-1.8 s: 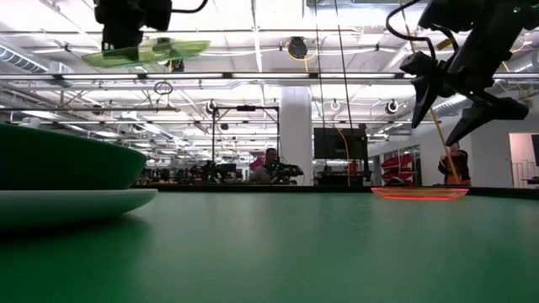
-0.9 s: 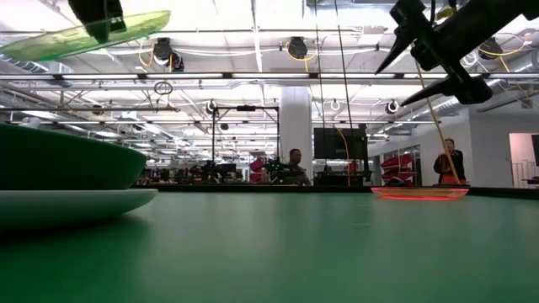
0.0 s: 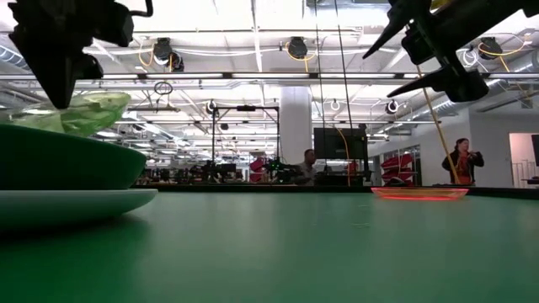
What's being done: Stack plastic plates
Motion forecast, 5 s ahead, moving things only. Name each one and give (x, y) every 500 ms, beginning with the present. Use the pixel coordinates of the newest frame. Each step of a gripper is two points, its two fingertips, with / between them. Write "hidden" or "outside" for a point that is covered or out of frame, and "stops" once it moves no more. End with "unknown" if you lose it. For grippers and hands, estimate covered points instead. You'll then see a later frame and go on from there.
translucent orange plastic plate: (419, 194) (419, 194) (419, 194) (419, 194) (419, 194) (419, 194) (419, 194) (416, 193) (401, 193) (376, 177) (342, 132)
robot's left gripper: (63, 107)/(63, 107) (56, 110)/(56, 110) (27, 112)/(26, 112) (10, 119)/outside (86, 81)/(80, 69) (119, 91)/(117, 81) (123, 92)/(121, 83) (123, 92)/(121, 83) (122, 92)/(121, 83) (125, 93)/(125, 84) (126, 93)/(127, 84)
robot's right gripper: (364, 55)/(386, 92) (363, 56)/(386, 92) (365, 59)/(388, 94) (370, 69)/(395, 103) (411, 124)/(448, 145) (444, 149)/(486, 161) (442, 180)/(482, 196) (441, 182)/(464, 192) (450, 195)/(453, 196) (416, 180)/(416, 180) (381, 142)/(381, 142)

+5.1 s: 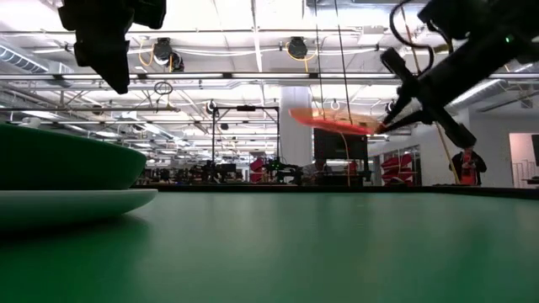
translucent orange plastic plate: (337, 121) (329, 82) (301, 51) (265, 20) (261, 10) (265, 7) (269, 6) (268, 7) (66, 35) (49, 49) (32, 63)
robot's left gripper: (126, 93)/(127, 84) (166, 44)/(170, 33) outside outside (198, 1)/outside (211, 13)/outside (220, 3)/outside outside outside (50, 2)/outside (4, 37)/outside
robot's right gripper: (376, 132)/(376, 132) (370, 97)/(370, 97) (349, 71)/(349, 71) (313, 38)/(313, 38) (311, 35)/(311, 35) (312, 34)/(312, 34) (311, 33)/(312, 34) (317, 10)/(338, 45) outside/(389, 37) outside/(391, 42) outside/(387, 43)

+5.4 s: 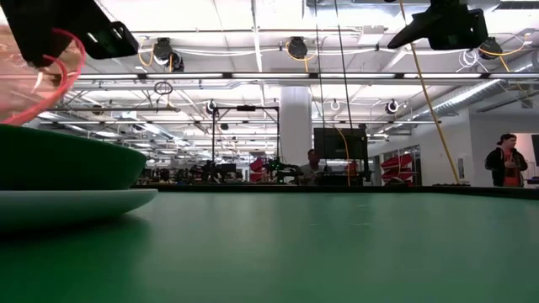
translucent orange plastic plate: (19, 74) (10, 85) hidden hidden hidden hidden hidden hidden hidden hidden hidden
robot's left gripper: (36, 62)/(28, 56) (40, 98)/(5, 77) (58, 106)/(14, 78) (161, 54)/(146, 26) outside outside outside outside (255, 16)/(255, 11) (194, 46)/(194, 41) (168, 64)/(167, 61)
robot's right gripper: outside/(387, 43) outside/(390, 47) (369, 4)/(393, 53) (371, 3)/(386, 53) (378, 9)/(371, 35) outside outside outside outside (429, 47)/(429, 47) (439, 64)/(439, 64)

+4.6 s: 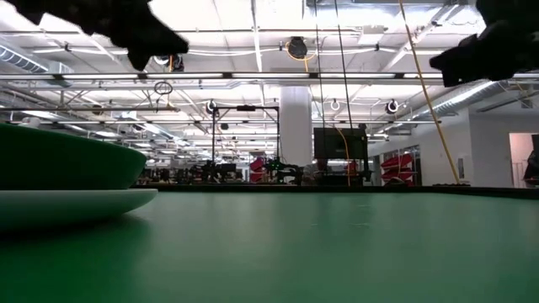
robot's left gripper: (188, 45)/(188, 41) (164, 65)/(163, 62) (142, 92)/(140, 89) (133, 92)/(130, 89) (128, 77)/(125, 75) (126, 72)/(123, 69) (126, 75)/(122, 73) (128, 79)/(125, 77) (129, 76)/(127, 75) stops
robot's right gripper: (432, 56)/(432, 56) (440, 72)/(440, 72) (441, 74)/(441, 74) (453, 60)/(453, 60) (463, 62)/(463, 62) (445, 72)/(445, 72) (437, 76)/(437, 76) stops

